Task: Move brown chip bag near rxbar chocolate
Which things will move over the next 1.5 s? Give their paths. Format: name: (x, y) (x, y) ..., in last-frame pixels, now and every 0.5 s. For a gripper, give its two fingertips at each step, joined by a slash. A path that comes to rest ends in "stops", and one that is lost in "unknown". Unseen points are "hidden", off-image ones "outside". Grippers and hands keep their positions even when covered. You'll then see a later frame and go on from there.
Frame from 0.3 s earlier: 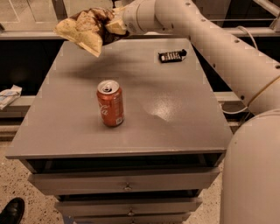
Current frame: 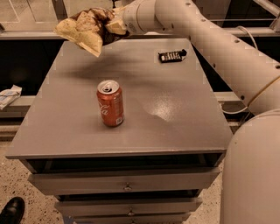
brown chip bag: (91, 29) (91, 30) (91, 30) (101, 49)
robot gripper: (105, 27)/(108, 14) (105, 27)/(107, 14) (104, 28)/(106, 14) (97, 36)/(117, 6)

